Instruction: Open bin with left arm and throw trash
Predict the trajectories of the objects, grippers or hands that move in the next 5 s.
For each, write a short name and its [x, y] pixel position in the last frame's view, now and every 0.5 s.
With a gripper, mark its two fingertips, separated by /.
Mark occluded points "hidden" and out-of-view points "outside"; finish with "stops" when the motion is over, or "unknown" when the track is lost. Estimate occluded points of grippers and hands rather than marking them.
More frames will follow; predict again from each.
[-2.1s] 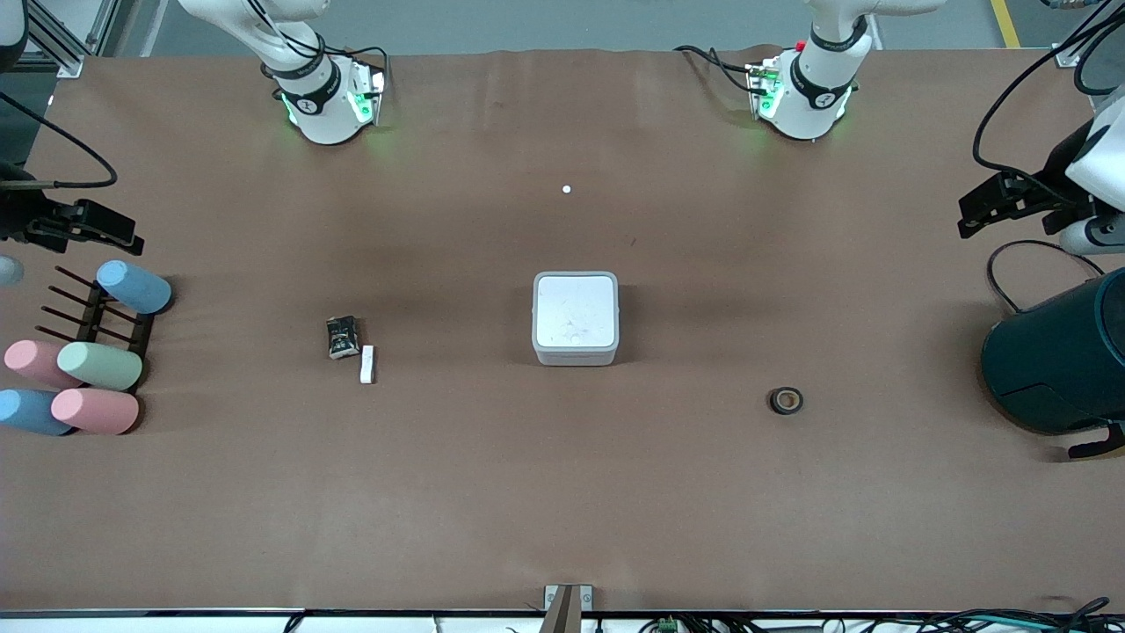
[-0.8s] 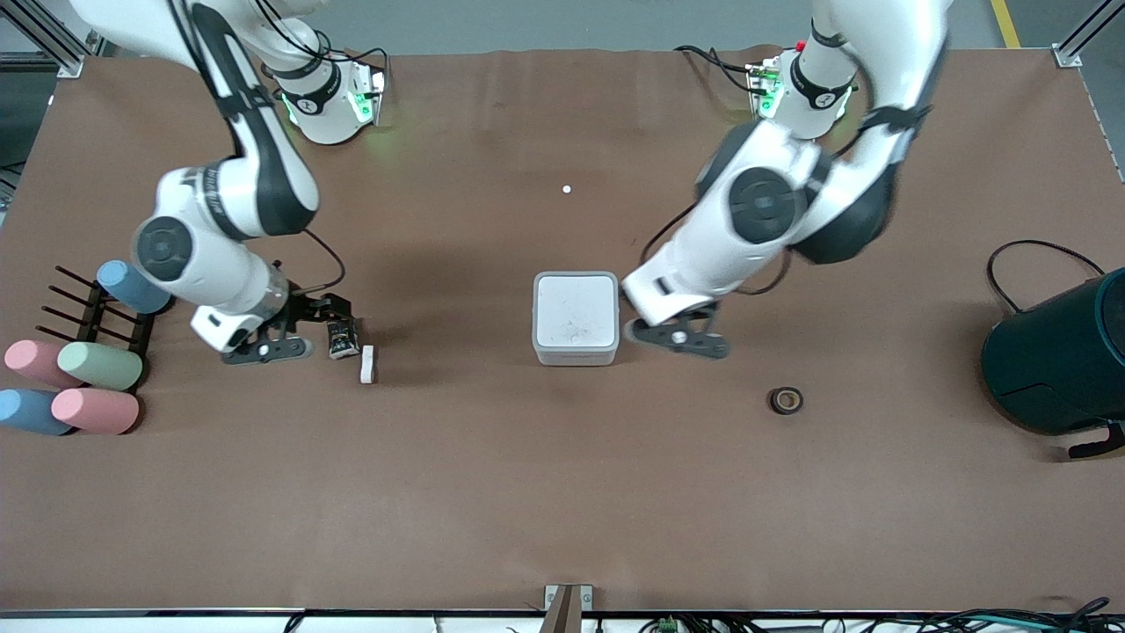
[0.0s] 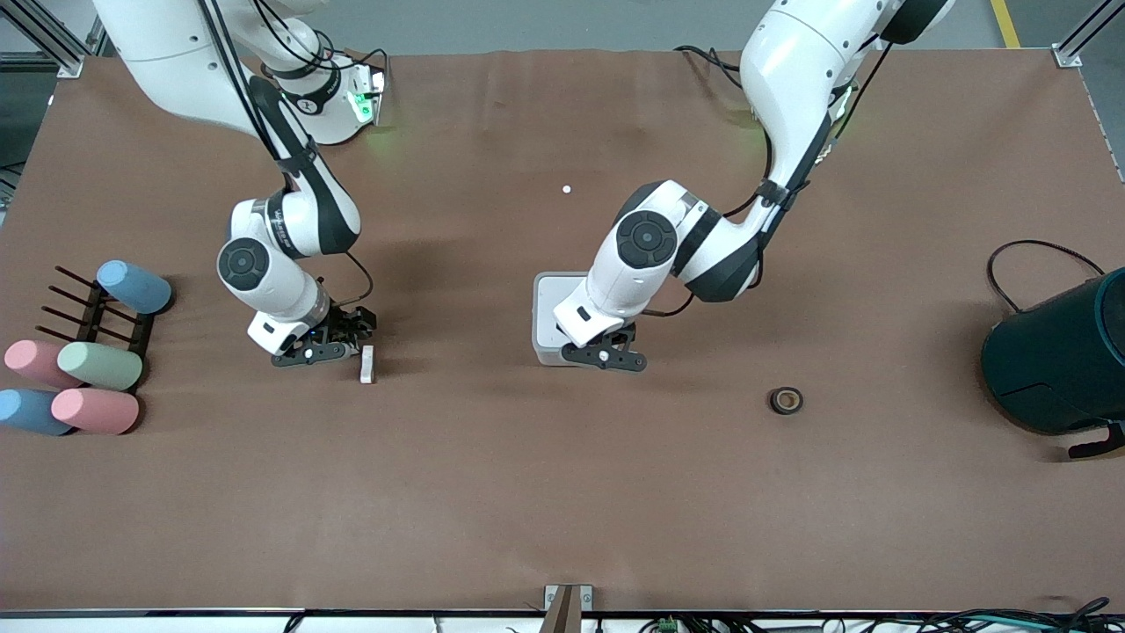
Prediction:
small black packet: [343, 336] [343, 336] [353, 329] [444, 308] [546, 311] [566, 306] [566, 308] stops
robot's left gripper: [585, 344]/[585, 344] [595, 343]/[595, 343] [729, 373]/[742, 375] [774, 402]/[818, 414] [762, 394]/[799, 406] [771, 400]/[797, 408] [724, 388]/[752, 394] [637, 353]/[663, 354] [602, 332]/[627, 331] [592, 326]/[620, 325] [587, 329]/[637, 327]
robot's right gripper: [322, 340]/[366, 333] [331, 343]/[360, 339] [339, 336]/[355, 336] [447, 313]/[464, 317] [530, 316]/[547, 320] [549, 305]/[566, 308] [545, 303]/[572, 308] [527, 310]/[571, 319] [415, 325]/[459, 340] [354, 333]/[397, 344] [344, 348]/[387, 355]

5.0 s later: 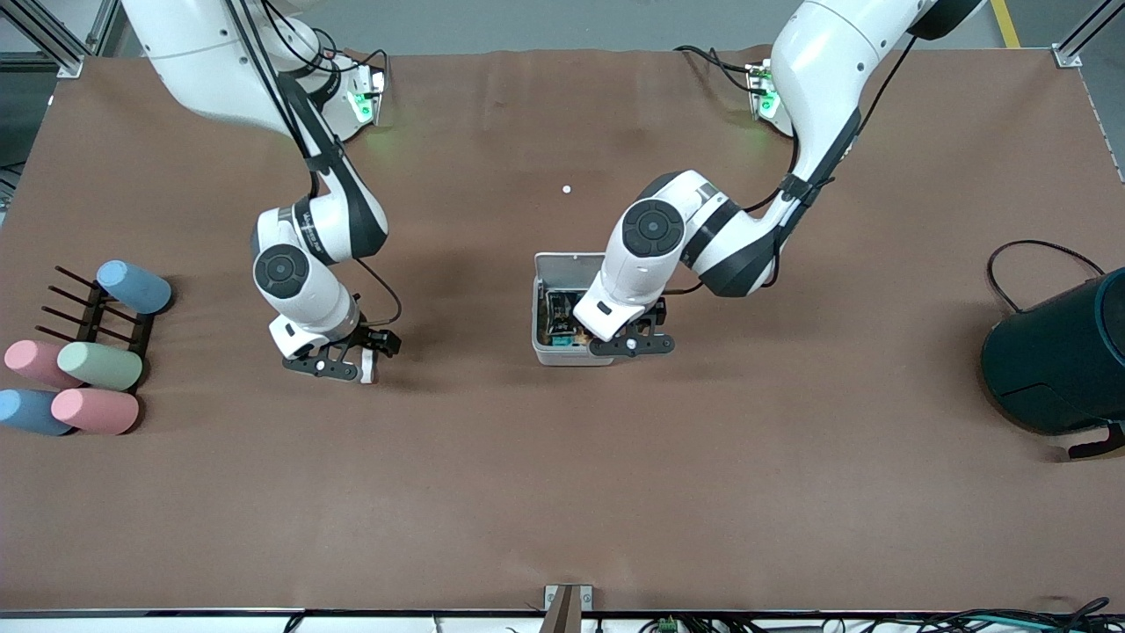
small white bar: [367, 364] [367, 364] [364, 366] [389, 350] [510, 320] [566, 323] [578, 318] stops
robot's left gripper: [587, 329]/[636, 327] [665, 345]/[721, 335] [807, 324]/[873, 320] [955, 217]/[1033, 216] [980, 220]/[1061, 226] [988, 223]/[1068, 225] [988, 224]/[1068, 225] [987, 225]/[1067, 227] [996, 231]/[1074, 230] stops
robot's right gripper: [344, 346]/[388, 353] [346, 359]/[385, 366] [361, 367]/[370, 368] [388, 347]/[397, 351] [513, 319]/[521, 322] [566, 323]/[573, 326] [573, 314]/[584, 318] [571, 314]/[588, 320] [570, 316]/[589, 323] [520, 332]/[543, 346] [319, 287]/[350, 305]

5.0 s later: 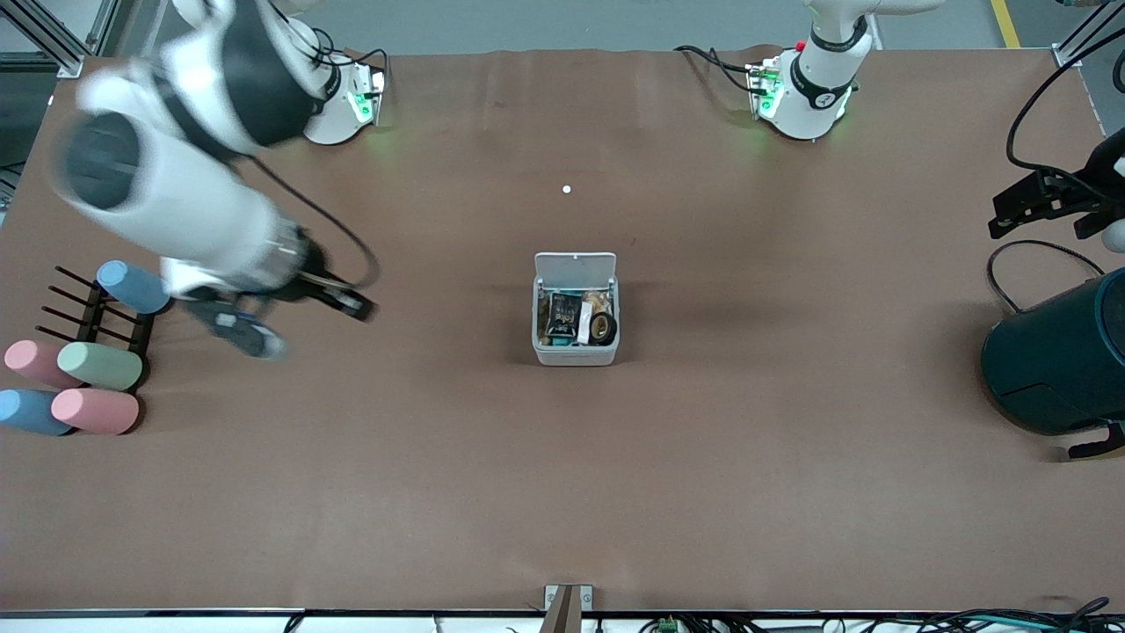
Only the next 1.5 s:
robot's right gripper: [335, 292]/[366, 310] [133, 227]/[175, 233] [74, 217]/[133, 214] [58, 219]/[130, 217]

